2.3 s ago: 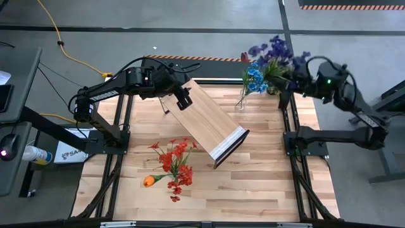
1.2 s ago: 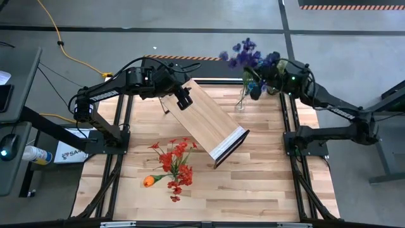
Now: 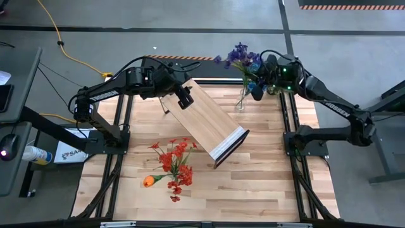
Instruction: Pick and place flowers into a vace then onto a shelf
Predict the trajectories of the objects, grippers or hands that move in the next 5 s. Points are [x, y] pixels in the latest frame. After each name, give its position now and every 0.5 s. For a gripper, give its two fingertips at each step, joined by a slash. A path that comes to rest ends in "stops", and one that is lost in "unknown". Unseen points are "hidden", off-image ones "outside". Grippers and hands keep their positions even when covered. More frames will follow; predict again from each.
purple flower bunch: [241, 61] [232, 65] [228, 67] [229, 68] [231, 71] [233, 74] [234, 77] [235, 77] [235, 78] [237, 79] [240, 81]
robot's left gripper: [185, 78]/[192, 86] [185, 78]/[192, 86] [186, 78]/[192, 86] [186, 78]/[192, 86] [186, 78]/[192, 86] [186, 78]/[192, 86] [186, 78]/[192, 87] [186, 78]/[192, 87] [186, 78]/[192, 86] [184, 81]/[190, 90] [175, 87]/[181, 96]
robot's right gripper: [245, 74]/[245, 74] [238, 77]/[238, 77] [237, 79]/[237, 79] [238, 80]/[238, 80] [239, 85]/[240, 83] [240, 87]/[241, 84] [240, 90]/[241, 87] [244, 87]/[246, 84] [251, 84]/[253, 80] [259, 86]/[260, 82] [262, 98]/[262, 93]

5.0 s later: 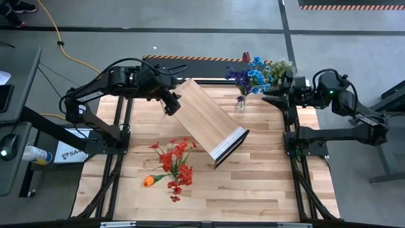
robot's left gripper: [175, 87]/[181, 96] [160, 105]/[165, 113] [151, 126]/[156, 134] [141, 151]/[145, 159] [127, 181]/[132, 190] [126, 197]/[132, 207] [133, 203]/[139, 213] [145, 207]/[153, 219] [153, 205]/[164, 218] [163, 202]/[175, 210] [171, 200]/[182, 209]
robot's right gripper: [262, 98]/[262, 93] [264, 107]/[263, 101] [267, 113]/[265, 108] [269, 118]/[267, 112] [268, 119]/[265, 113] [264, 119]/[261, 113] [268, 123]/[265, 117] [274, 132]/[270, 126] [278, 136]/[273, 131] [279, 137]/[273, 132] [282, 141]/[276, 136]

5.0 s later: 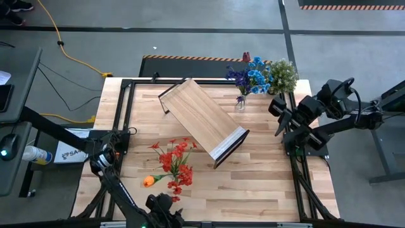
glass vase with red and orange flowers: [174, 169] [174, 169] [174, 169] [174, 169] [176, 168] [177, 168] [177, 168] [177, 167] [177, 166] [177, 166] [179, 159]
robot's left gripper: [171, 200]/[182, 209] [175, 197]/[186, 205] [169, 188]/[180, 196] [168, 183]/[180, 191] [170, 176]/[182, 185] [171, 174]/[183, 182] [172, 169]/[184, 177] [172, 167]/[185, 174] [175, 168]/[182, 173] stops

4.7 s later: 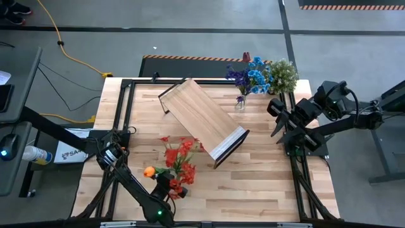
glass vase with red and orange flowers: [177, 165] [180, 155] [182, 145] [185, 136] [177, 92] [163, 62] [154, 41] [171, 30] [189, 31] [193, 31] [198, 42]
robot's left gripper: [174, 166]/[181, 170] [178, 168]/[185, 173] [182, 164]/[189, 170] [187, 136]/[195, 142] [176, 97]/[185, 102] [159, 73]/[169, 76] [153, 55]/[163, 59] [172, 45]/[180, 50] [186, 50]/[193, 55] [194, 48]/[199, 53] [197, 59]/[201, 65]
robot's right gripper: [277, 142]/[272, 137] [277, 141]/[272, 136] [278, 141]/[272, 136] [279, 141]/[274, 136] [293, 138]/[287, 132] [292, 133]/[287, 128] [287, 126]/[282, 120] stops

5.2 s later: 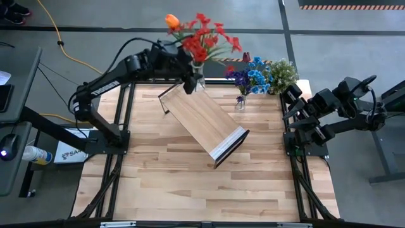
glass vase with red and orange flowers: [200, 48] [182, 59] [185, 72] [183, 72] stops
robot's left gripper: [197, 68]/[202, 74] [186, 79]/[191, 85] [186, 89]/[191, 94] [183, 85]/[189, 91] [180, 85]/[185, 90] [180, 87]/[185, 92] [178, 86]/[186, 93] stops
robot's right gripper: [287, 126]/[282, 120] [284, 123]/[280, 117] [283, 121]/[279, 115] stops

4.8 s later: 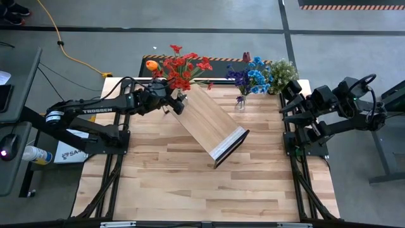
robot's left gripper: [177, 86]/[186, 94] [176, 85]/[186, 94] [173, 86]/[182, 95] [173, 95]/[178, 105] [164, 105]/[163, 115] [156, 116]/[150, 128] [154, 123]/[146, 136] stops
robot's right gripper: [282, 119]/[279, 113] [282, 119]/[279, 113] [282, 119]/[279, 114] [282, 119]/[279, 114] [278, 121]/[275, 115] [273, 118]/[271, 114] [274, 123]/[274, 119] [281, 127]/[282, 123] [284, 126]/[286, 121] [282, 118]/[288, 110] [266, 127]/[273, 120]

